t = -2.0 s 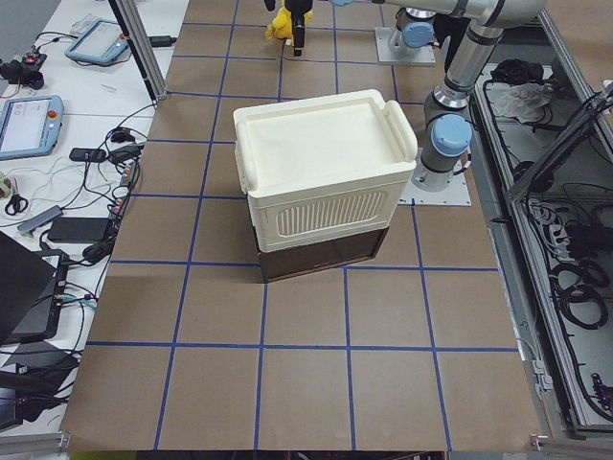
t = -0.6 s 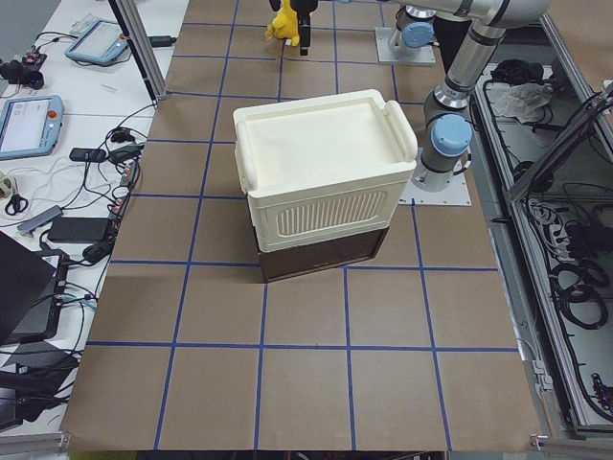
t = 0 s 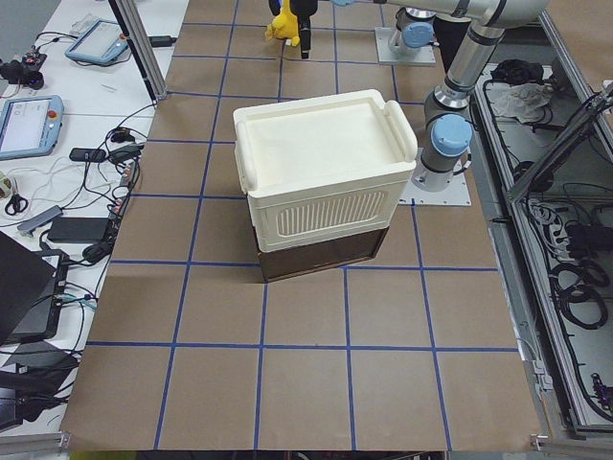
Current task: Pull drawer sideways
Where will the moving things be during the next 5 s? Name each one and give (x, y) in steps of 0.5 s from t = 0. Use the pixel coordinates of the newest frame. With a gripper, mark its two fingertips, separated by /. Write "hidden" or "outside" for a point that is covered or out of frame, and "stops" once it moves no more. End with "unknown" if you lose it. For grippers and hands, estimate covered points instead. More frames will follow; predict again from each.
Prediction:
black robot gripper: (306, 58)/(306, 55) (312, 88)/(312, 85) (310, 125)/(310, 121) (305, 150)/(305, 146) (302, 166)/(302, 161) (301, 165)/(301, 161) (301, 165)/(301, 161) (301, 164)/(301, 160) (301, 161)/(301, 158) (302, 158)/(302, 154) (303, 156)/(303, 152)

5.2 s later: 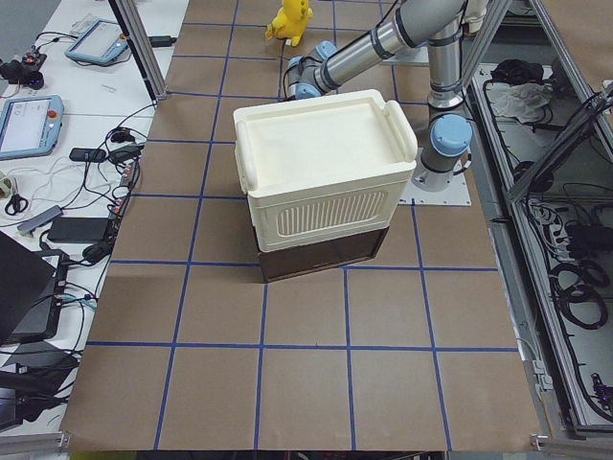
black robot gripper: (304, 155)/(304, 151) (304, 154)/(304, 150) (304, 153)/(304, 149) (303, 153)/(303, 149) (303, 153)/(303, 149) (302, 149)/(302, 144) (301, 144)/(301, 139) (300, 138)/(300, 134) (301, 109)/(301, 105) (303, 72)/(303, 68) (306, 65)/(306, 61)

